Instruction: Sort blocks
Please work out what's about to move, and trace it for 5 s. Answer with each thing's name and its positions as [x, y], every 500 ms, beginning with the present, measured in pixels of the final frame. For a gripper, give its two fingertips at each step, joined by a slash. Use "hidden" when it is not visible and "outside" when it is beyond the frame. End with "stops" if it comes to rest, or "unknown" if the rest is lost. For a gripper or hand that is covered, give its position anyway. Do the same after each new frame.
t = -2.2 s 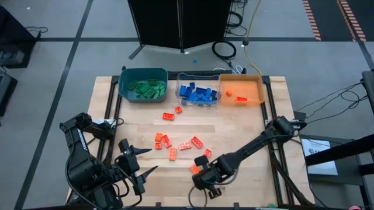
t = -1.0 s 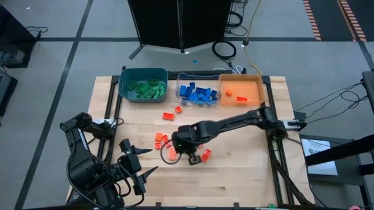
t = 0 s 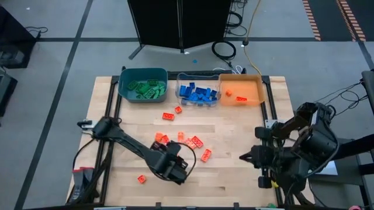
orange toy brick: hidden hidden hidden hidden hidden hidden [224, 87] [236, 84] [232, 78] [231, 87] [230, 88]
robot's left gripper: [168, 148]/[178, 155] [169, 151]/[178, 157] [163, 155]/[173, 160] [169, 151]/[179, 153] [170, 155]/[176, 156] [188, 151]/[193, 154] [220, 96]/[224, 97] [238, 85]/[242, 85] [232, 79]/[235, 80] [230, 86]/[233, 88] [229, 87]/[234, 89]
robot's right gripper: [240, 157]/[240, 157] [242, 163]/[242, 163] [245, 167]/[245, 167] [246, 167]/[246, 167] [246, 167]/[246, 167] [248, 170]/[248, 170] [247, 168]/[247, 168] [242, 163]/[242, 163] stops

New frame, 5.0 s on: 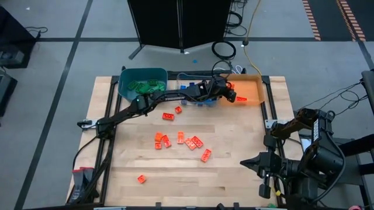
orange toy brick: [230, 88] [226, 95] stops
orange toy brick: [206, 155] [206, 155] [206, 155] hidden hidden [206, 155] hidden hidden [235, 82] [233, 83] [231, 83]
robot's left gripper: [229, 87]/[234, 89] [233, 86]/[239, 91] [219, 115]/[219, 126] [209, 145]/[205, 154] [207, 145]/[212, 154] [206, 149]/[212, 157] [203, 154]/[206, 158] [227, 130]/[229, 134] [234, 75]/[238, 77] [234, 85]/[238, 87] [231, 83]/[235, 85]

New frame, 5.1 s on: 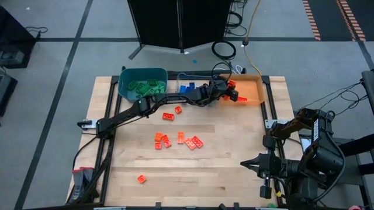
orange toy brick: [231, 83] [228, 96] stops
orange toy brick: [197, 142] [197, 142] [197, 142] hidden hidden hidden [227, 124] [238, 90] [235, 79] [232, 83] [230, 88]
robot's left gripper: [231, 83]/[235, 85] [231, 82]/[239, 87] [230, 92]/[231, 105] [211, 136]/[206, 145] [203, 140]/[196, 148] [202, 140]/[200, 143] [224, 125]/[224, 129] [243, 84]/[247, 89] [236, 74]/[240, 77] [234, 81]/[238, 83] [231, 85]/[235, 87]

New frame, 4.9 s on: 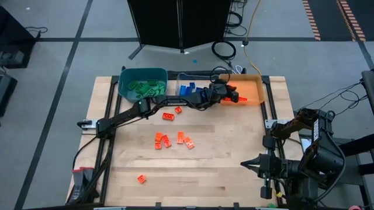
robot's left gripper: [232, 85]/[235, 87] [230, 85]/[234, 86] [228, 84]/[236, 87] [243, 80]/[249, 88] [201, 101]/[201, 111] [168, 119]/[166, 125] [168, 111]/[168, 118] [166, 108]/[167, 116] [167, 107]/[169, 116] [167, 108]/[168, 117] [168, 111]/[167, 120]

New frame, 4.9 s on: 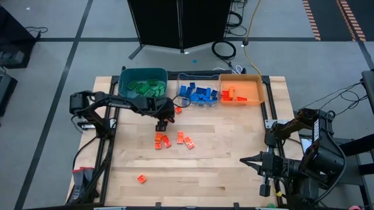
orange toy brick: [168, 116] [169, 116] [171, 117] [196, 94] [226, 74] [229, 76] [232, 78] [232, 81] stops
small orange toy brick: [231, 89] [231, 89] [231, 89] [231, 89] [231, 89] hidden hidden hidden hidden hidden [240, 84]
robot's left gripper: [169, 112]/[168, 122] [168, 115]/[167, 123] [167, 117]/[168, 121] [195, 91]/[198, 95] [225, 75]/[228, 79] [237, 72]/[240, 76] [233, 78]/[237, 80] [231, 82]/[235, 85] [230, 83]/[233, 86] [229, 82]/[234, 86] [236, 81]/[241, 86]

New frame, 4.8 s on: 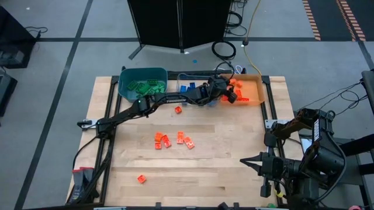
robot's left gripper: [229, 81]/[234, 86] [237, 96]/[237, 105] [209, 139]/[204, 146] [193, 143]/[188, 149] [187, 141]/[183, 148] [195, 135]/[193, 143] [196, 134]/[191, 144] [196, 131]/[191, 141] [191, 138]/[185, 147] [193, 140]/[186, 147] [190, 143]/[187, 146]

